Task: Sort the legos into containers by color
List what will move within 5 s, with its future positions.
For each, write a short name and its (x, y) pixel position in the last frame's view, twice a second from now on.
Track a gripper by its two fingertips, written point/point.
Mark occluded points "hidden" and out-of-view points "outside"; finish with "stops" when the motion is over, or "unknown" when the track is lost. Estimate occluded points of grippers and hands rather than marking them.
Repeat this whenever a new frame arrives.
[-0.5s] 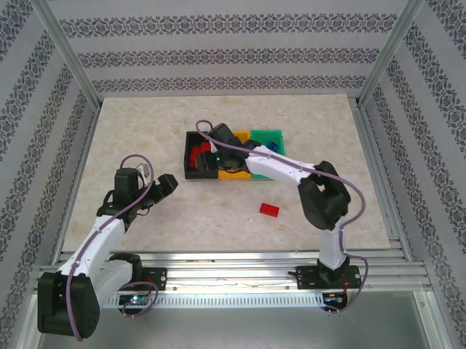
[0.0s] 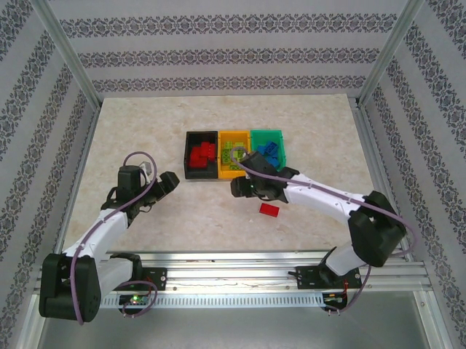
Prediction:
red lego brick: (269, 209) (268, 212) (266, 215) (261, 220) (250, 215) (239, 202) (225, 184) (211, 165) stops
robot's left gripper: (162, 190)/(177, 179) (164, 188)/(178, 177) (165, 189)/(178, 178) (165, 190)/(178, 179) (165, 190)/(178, 178) (165, 188)/(178, 177) (162, 187)/(175, 176) (161, 189)/(174, 178) (161, 190)/(175, 179) (151, 186)/(167, 175) (125, 182)/(148, 171)
robot's right gripper: (235, 187)/(248, 186) (261, 201)/(274, 201) (261, 205)/(275, 206) (250, 217)/(266, 215) (248, 218)/(255, 217) (222, 191)/(229, 189) (208, 157)/(215, 155) (203, 154)/(213, 151) (210, 161)/(221, 157) (246, 168)/(259, 164) (310, 165)/(337, 171)

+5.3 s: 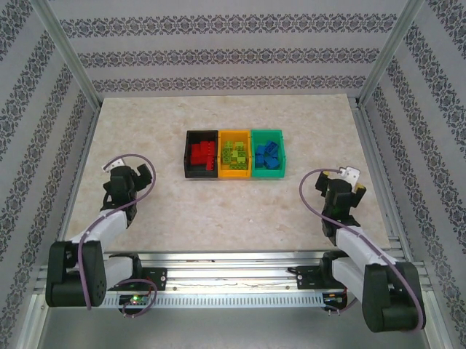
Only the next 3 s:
robot's left gripper: (116, 179)/(140, 168) (118, 175)/(142, 165) (119, 171)/(143, 163) (124, 169)/(148, 163) (127, 166)/(151, 162) (134, 165)/(159, 164) (134, 165)/(159, 164)
robot's right gripper: (329, 173)/(355, 184) (319, 165)/(345, 171) (312, 160)/(338, 164) (302, 159)/(327, 160) stops

